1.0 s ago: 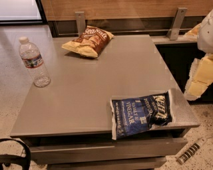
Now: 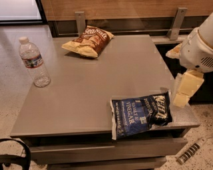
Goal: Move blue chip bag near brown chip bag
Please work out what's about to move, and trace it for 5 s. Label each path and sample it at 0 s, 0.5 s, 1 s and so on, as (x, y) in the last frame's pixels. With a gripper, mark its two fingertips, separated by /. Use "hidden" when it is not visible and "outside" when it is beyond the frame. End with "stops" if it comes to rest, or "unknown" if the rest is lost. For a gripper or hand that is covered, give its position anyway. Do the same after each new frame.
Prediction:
blue chip bag: (142, 115) (142, 115) (142, 115) (142, 114) (141, 114) (140, 113) (141, 113) (150, 97) (157, 75) (152, 64) (147, 53)
robot gripper with yellow fingers: (167, 54)/(175, 108) (153, 67)/(160, 120) (146, 77)/(152, 129) (141, 86)/(146, 133) (139, 93)/(140, 130) (138, 99)/(136, 128) (139, 99)/(135, 126) (149, 83)/(144, 110) (157, 62)/(151, 87) (153, 52)/(146, 75) (148, 42)/(141, 64)

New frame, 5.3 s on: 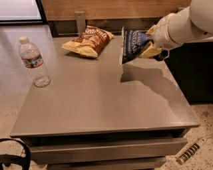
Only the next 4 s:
blue chip bag: (144, 45) (144, 45) (141, 45) (137, 43) (133, 39) (131, 36) (130, 35) (129, 36) (126, 43)
robot gripper with yellow fingers: (145, 36)/(138, 56) (145, 35)/(138, 56) (143, 36)/(136, 55) (140, 36)/(133, 52) (136, 33)/(130, 47) (133, 30)/(128, 44) (132, 29)/(127, 43) (133, 22)/(127, 43) (136, 14)/(127, 52)

